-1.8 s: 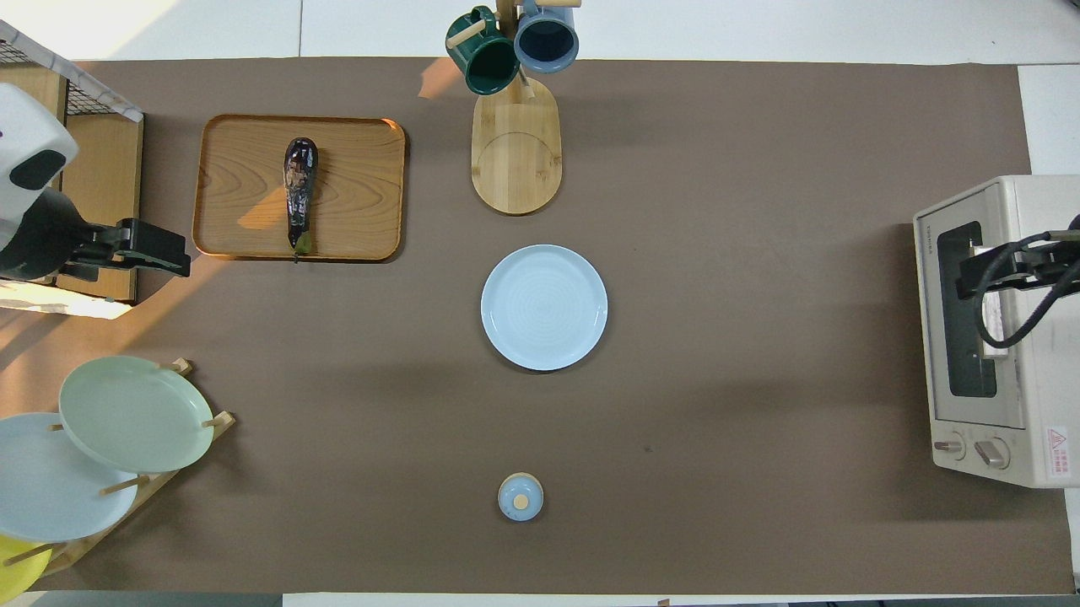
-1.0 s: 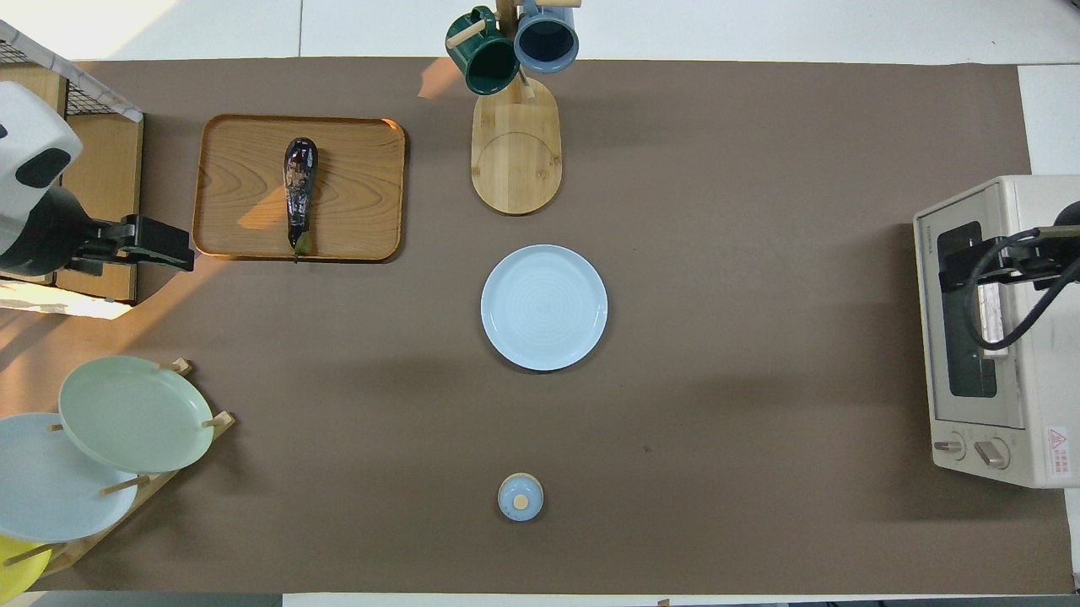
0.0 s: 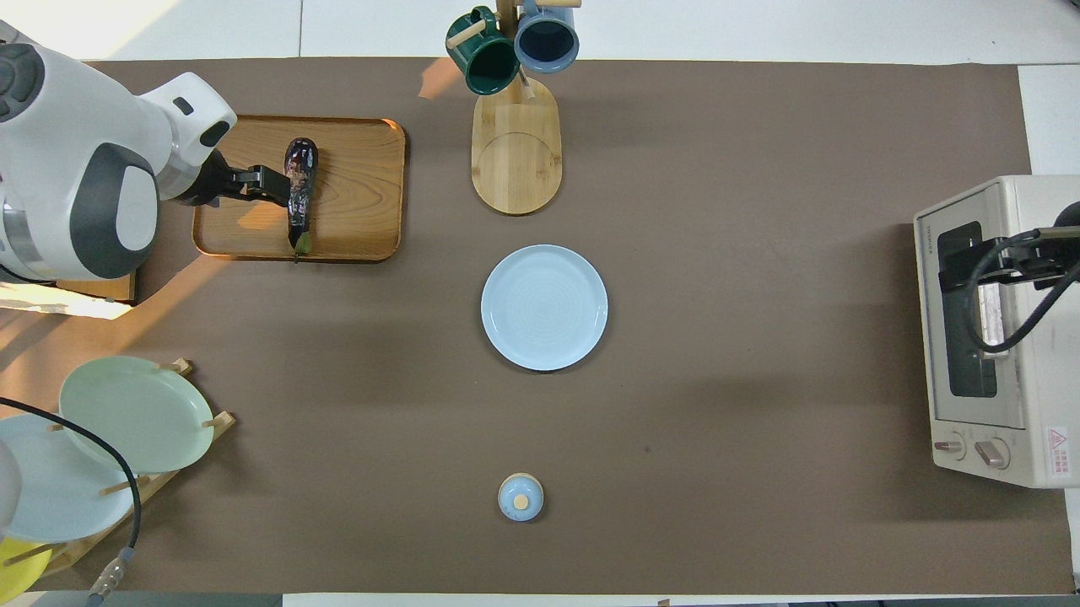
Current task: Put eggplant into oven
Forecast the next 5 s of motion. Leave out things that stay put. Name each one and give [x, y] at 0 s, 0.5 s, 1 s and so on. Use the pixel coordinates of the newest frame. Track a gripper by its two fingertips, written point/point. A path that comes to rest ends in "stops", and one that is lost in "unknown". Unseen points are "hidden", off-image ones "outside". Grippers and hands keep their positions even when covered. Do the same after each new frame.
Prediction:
dark purple eggplant: [300, 196] [300, 196] [300, 196] [300, 196] [304, 189] [340, 200] [459, 274] [547, 329] stops
oven door with glass window: [969, 307] [969, 307] [969, 307] [969, 307] [969, 307] [964, 307] [924, 310] [885, 314] [876, 317] stops
robot's left gripper: [278, 195]/[214, 197] [313, 197]/[255, 192] [319, 199]/[267, 190] [321, 207]/[273, 196] [304, 201]/[285, 197] [331, 207]/[311, 206] [498, 280]/[476, 282] [558, 327]/[539, 331] [555, 323]/[528, 329] [556, 309]/[497, 321] [430, 246]/[364, 255]
robot's right gripper: [1036, 279]/[948, 281] [1042, 279]/[954, 281] [1025, 276]/[987, 278] [1007, 309]/[1006, 309] [997, 310]/[997, 310] [989, 310]/[988, 310] [895, 301]/[894, 301] [825, 298]/[824, 298] [804, 300]/[803, 300] [780, 290]/[774, 290] [761, 278]/[718, 280]

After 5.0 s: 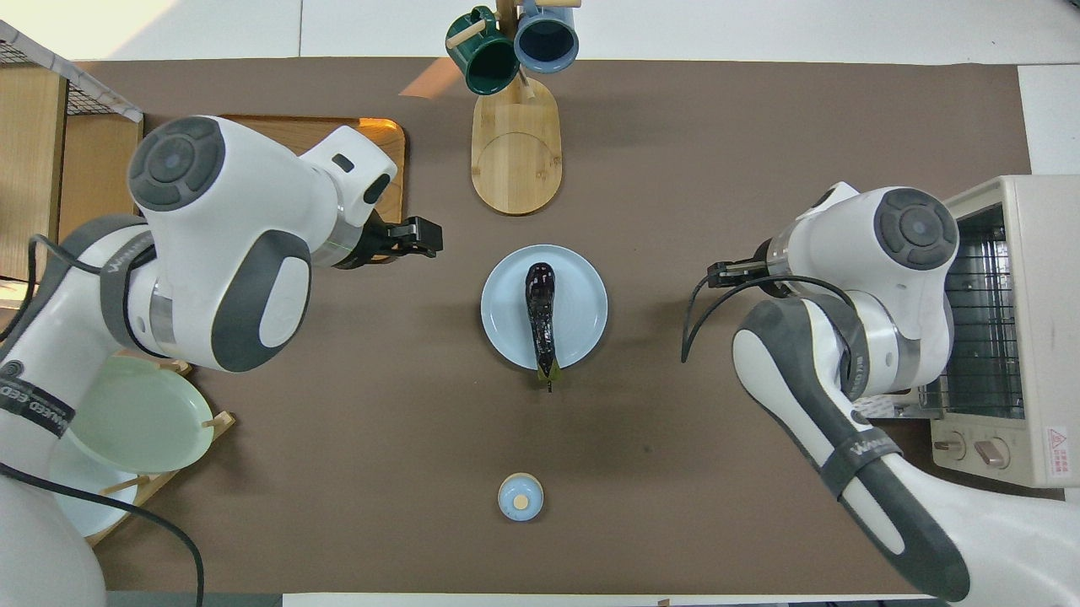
dark purple eggplant: [542, 322] hidden hidden [543, 322] [549, 322] [605, 306] [722, 268] hidden hidden hidden hidden
light blue plate: [543, 307] [543, 307] [543, 307] [546, 307] [554, 307] [597, 296] [705, 268] hidden hidden hidden [965, 324]
robot's left gripper: [425, 243]/[360, 252] [338, 226]/[268, 230] [300, 219]/[228, 222] [283, 216]/[209, 220] [253, 223]/[177, 228] [236, 247]/[158, 252] [205, 257]/[119, 258] [205, 275]/[120, 276] stops
robot's right gripper: [757, 276]/[714, 279] [608, 276]/[541, 277] [513, 301]/[452, 303] [514, 307]/[474, 309] [496, 311]/[492, 311] [528, 307]/[526, 307] [620, 283]/[619, 284] [780, 270]/[778, 271] [861, 307]/[859, 307] [902, 324]/[900, 324] [910, 329]/[908, 329]

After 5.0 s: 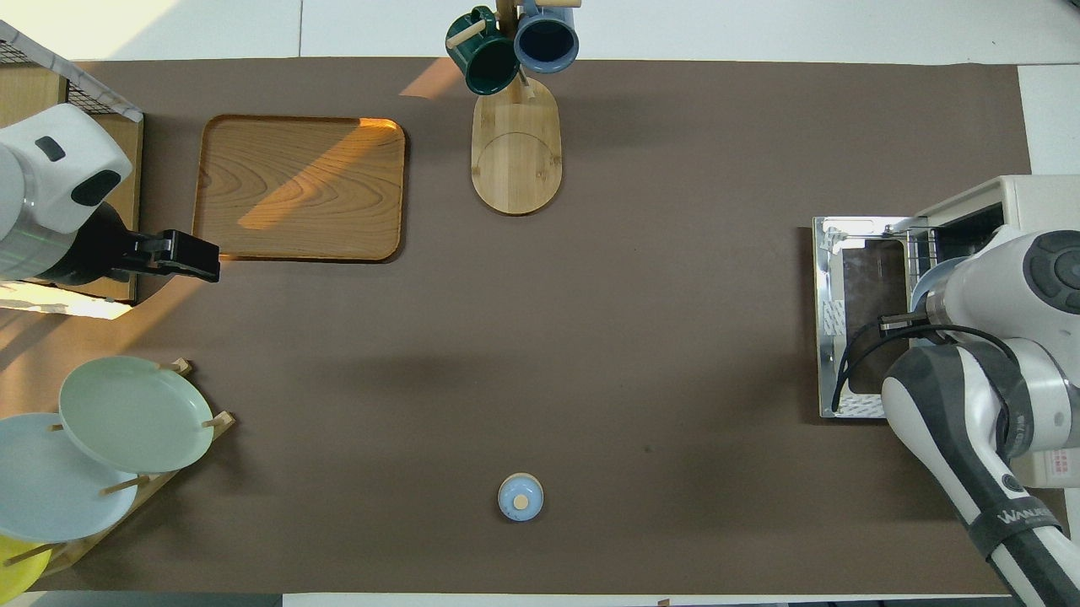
light blue plate: [965, 324] [969, 326] [967, 327] [965, 329] [971, 329] [1001, 330] hidden [1006, 330] stops
oven door with glass window: [876, 317] [876, 317] [876, 317] [876, 317] [880, 316] [928, 310] [964, 307] stops
robot's right gripper: [911, 329]/[909, 329] [915, 321]/[888, 324] [798, 297]/[798, 297] [798, 314]/[798, 314] [812, 317]/[811, 317] [885, 303]/[884, 303] [971, 300]/[970, 300] [993, 307]/[991, 308] [1031, 278]/[976, 284] [1038, 275]/[950, 285] [1019, 264]/[931, 275]

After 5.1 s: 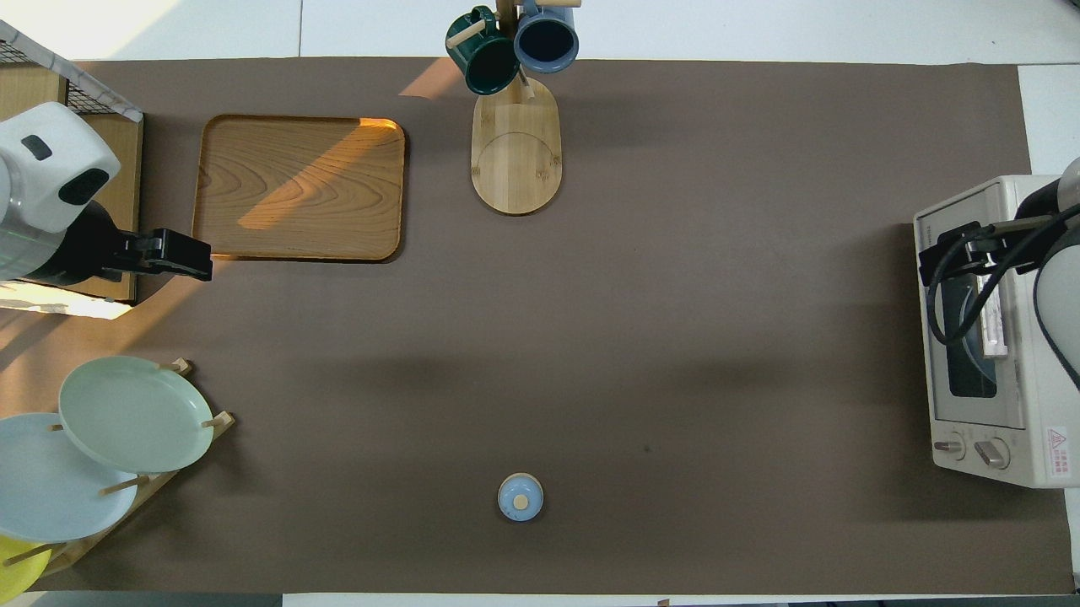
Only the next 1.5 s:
robot's right gripper: [1018, 264]/[930, 275] [1022, 260]/[933, 272] [1028, 259]/[937, 267] [1046, 266]/[952, 274]

